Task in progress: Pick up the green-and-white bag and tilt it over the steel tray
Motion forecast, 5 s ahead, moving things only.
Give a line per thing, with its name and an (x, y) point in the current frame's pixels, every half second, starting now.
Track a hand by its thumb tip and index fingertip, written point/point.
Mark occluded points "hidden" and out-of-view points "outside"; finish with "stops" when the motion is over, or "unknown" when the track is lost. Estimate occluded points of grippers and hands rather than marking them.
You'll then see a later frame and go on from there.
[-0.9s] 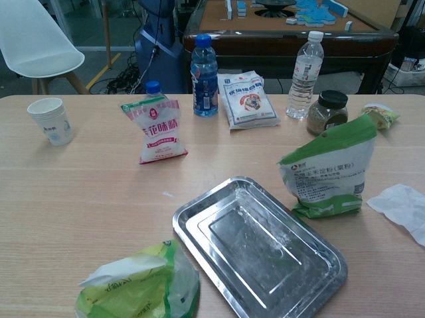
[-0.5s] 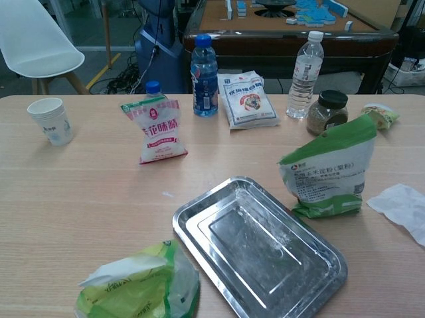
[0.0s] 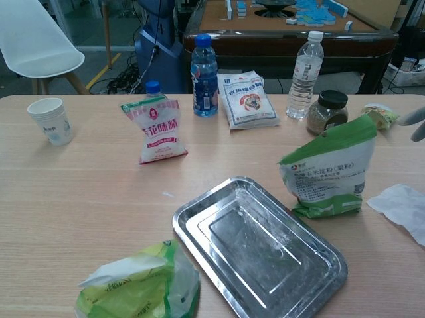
green-and-white corn starch bag: (329, 171) (329, 171) (329, 171) (327, 166) (318, 157) (304, 155) (297, 164) (297, 173) (300, 167) (305, 157) (306, 158)
five-fingered robot hand: (424, 178)/(398, 122) (373, 195)/(361, 138) (349, 211)/(338, 160) (341, 197)/(327, 167) (337, 178)/(323, 158) (329, 170)/(314, 152) (323, 169)/(306, 153) (323, 173)/(304, 159) (326, 174)/(308, 158) (329, 173)/(314, 154) (328, 178)/(316, 157)

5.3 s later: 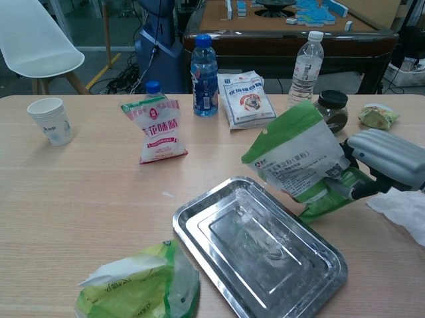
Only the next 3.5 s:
green-and-white corn starch bag: (305, 160) (311, 167) (326, 175) (342, 176) (347, 177) stops
five-fingered robot hand: (325, 181)/(315, 160) (330, 186)/(321, 165) (342, 200)/(336, 169) (365, 218)/(361, 162) (396, 217)/(385, 161) (419, 217)/(394, 174) outside outside

